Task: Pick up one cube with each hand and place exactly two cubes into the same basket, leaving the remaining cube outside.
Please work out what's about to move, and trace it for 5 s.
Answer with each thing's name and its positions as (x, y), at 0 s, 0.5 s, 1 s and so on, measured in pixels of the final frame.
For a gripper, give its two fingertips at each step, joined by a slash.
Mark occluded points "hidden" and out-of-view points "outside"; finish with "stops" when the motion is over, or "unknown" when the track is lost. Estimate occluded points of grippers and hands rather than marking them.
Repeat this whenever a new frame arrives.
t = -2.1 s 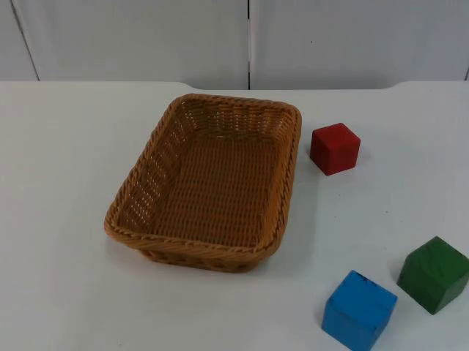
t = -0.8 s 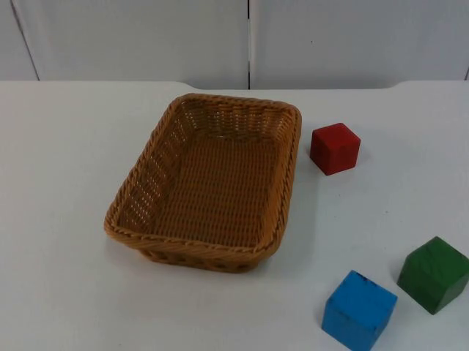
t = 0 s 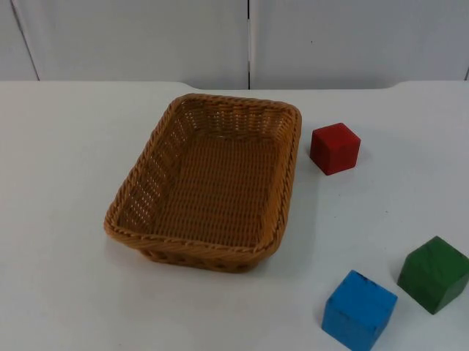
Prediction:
robot's left gripper: outside outside outside outside outside/(28, 118) (88, 161)/(160, 190) (204, 206)/(279, 258) (291, 244)/(371, 317) (339, 261)/(417, 332) (350, 271)/(426, 339) (355, 285)/(427, 350)
robot's right gripper: outside outside outside outside outside outside outside outside (444, 249)/outside (424, 248)/outside (416, 264)/(468, 238)

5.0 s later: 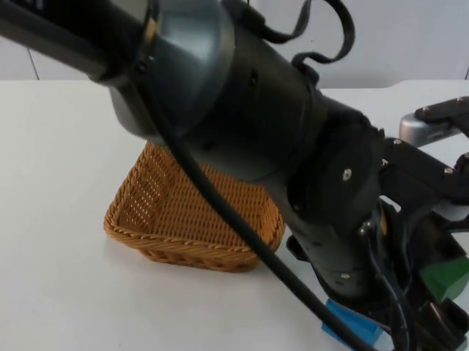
blue cube: (359, 311) (359, 311) (359, 311) (359, 311) (361, 305) (363, 298) (361, 289) (346, 272) (330, 256) (304, 231) (260, 192)
green cube: (435, 275) (435, 275) (435, 275) (435, 275) (441, 253) (448, 225) (455, 200) (461, 189) (466, 178) (453, 159) (412, 127)
robot's left gripper: (355, 285)/(427, 350) (358, 288)/outside (351, 296)/outside (350, 296)/outside (356, 305)/(399, 347) (355, 313)/(390, 348) (366, 271)/(406, 306) (362, 250)/(404, 286) (340, 210)/(382, 248) (323, 221)/(364, 260) (278, 179)/(316, 209)
robot's right gripper: (416, 264)/(468, 238) (408, 271)/(460, 246) (405, 273)/(456, 248) (406, 269)/(452, 246) (416, 266)/(444, 252) (418, 250)/(446, 236) (440, 186)/outside (459, 167)/outside (463, 163)/outside (462, 163)/outside (432, 120)/(463, 109)

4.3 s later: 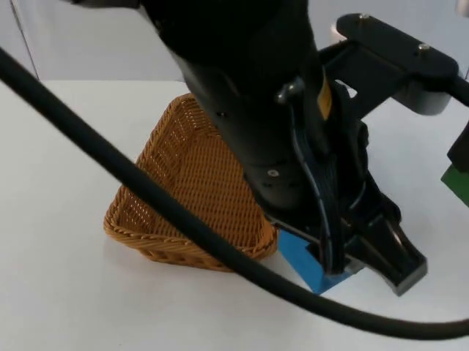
blue cube: (321, 246) (278, 208) (234, 169) (191, 130) (192, 159) (192, 188) (191, 201) (193, 208) stops
green cube: (468, 171) (428, 140) (387, 108) (346, 77) (298, 83) (250, 89) (230, 116) (232, 139) (232, 143) (228, 143) (225, 142)
robot's left gripper: (324, 221)/(364, 261) (307, 205)/(347, 241) (230, 136)/(268, 155) (185, 117)/(221, 128) (198, 154)/(232, 165) (185, 179)/(217, 188) (184, 193)/(216, 202) (185, 203)/(216, 213) (186, 202)/(216, 212) (183, 202)/(219, 214) (176, 185)/(225, 201)
robot's right gripper: (463, 164)/outside (454, 143)/outside (388, 93)/(417, 85) (320, 66)/(347, 62) (253, 81)/(277, 73) (227, 78)/(251, 70) (206, 109)/(229, 98) (209, 131)/(231, 120) (209, 137)/(231, 126) (208, 142)/(233, 129) (206, 107)/(231, 95)

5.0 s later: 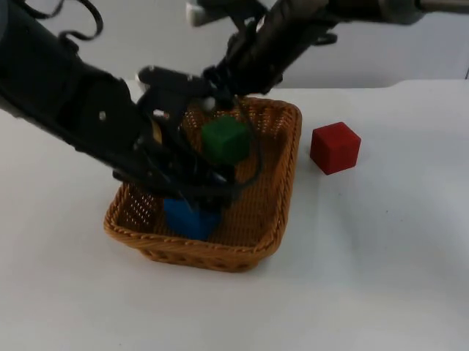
robot's left gripper: (176, 185)/(225, 201) (162, 93)/(218, 108) (120, 40)/(185, 57) outside outside outside outside outside outside outside outside
robot's right gripper: (206, 107)/(231, 95) (216, 11)/outside outside outside outside outside outside outside outside outside outside

